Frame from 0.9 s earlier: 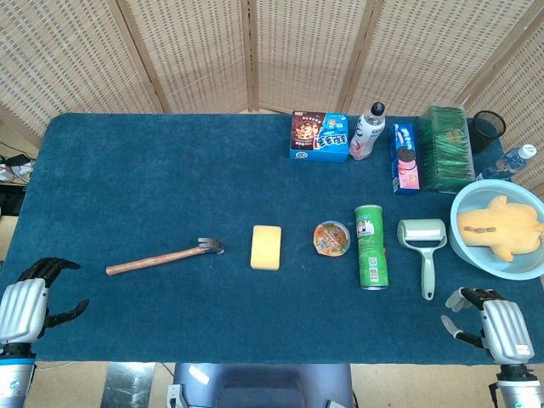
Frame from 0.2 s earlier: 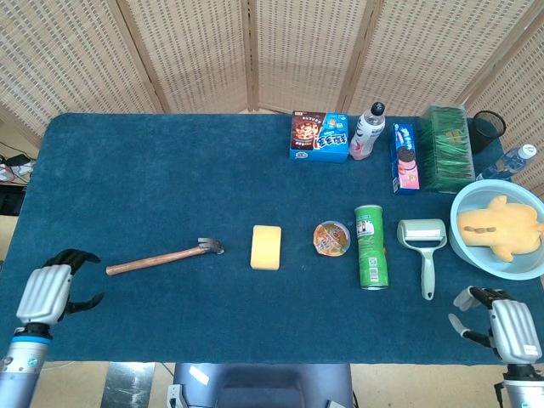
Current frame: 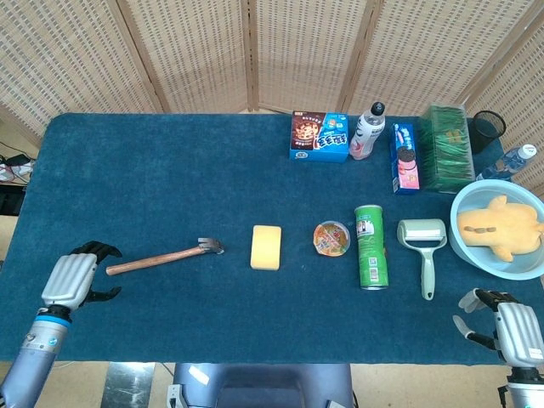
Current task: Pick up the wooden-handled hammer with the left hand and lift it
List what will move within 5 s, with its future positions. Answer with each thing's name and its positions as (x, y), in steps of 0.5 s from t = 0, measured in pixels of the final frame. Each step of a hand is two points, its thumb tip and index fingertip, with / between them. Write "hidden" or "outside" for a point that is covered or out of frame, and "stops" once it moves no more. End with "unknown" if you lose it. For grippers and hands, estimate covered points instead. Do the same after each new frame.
wooden-handled claw hammer: (167, 257) (167, 257) (167, 257) (167, 257) (167, 257) (168, 253) (164, 242) (168, 235) (190, 227) (206, 226) (205, 225)
left robot hand: (121, 288)/(122, 256) (149, 275)/(154, 247) (165, 268)/(167, 242) (170, 267)/(174, 245) (170, 264)/(175, 247) (171, 259)/(176, 247) (174, 247)/(179, 235) (179, 241)/(187, 229) (200, 235)/(211, 222) (216, 234)/(226, 222) (215, 232)/(226, 220)
right robot hand: (454, 317)/(460, 305) (463, 320)/(469, 309) (466, 320)/(472, 309) (469, 321)/(475, 311) (475, 323)/(482, 313) (480, 327)/(487, 316) (485, 328)/(492, 318) (484, 328)/(492, 317) (489, 328)/(497, 318) stops

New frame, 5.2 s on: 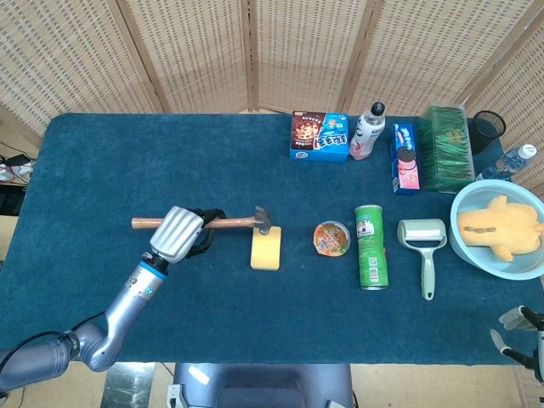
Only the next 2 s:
wooden-handled claw hammer: (204, 223) (211, 234) (176, 215) (140, 237) (150, 263)
left robot hand: (213, 229)/(224, 218) (220, 241)/(230, 230) (187, 222)/(196, 209) (154, 241)/(162, 230) (159, 273)/(161, 218)
right robot hand: (491, 330)/(499, 320) (496, 332)/(506, 322) (489, 331)/(496, 320) (471, 325)/(477, 314) (474, 325)/(481, 314)

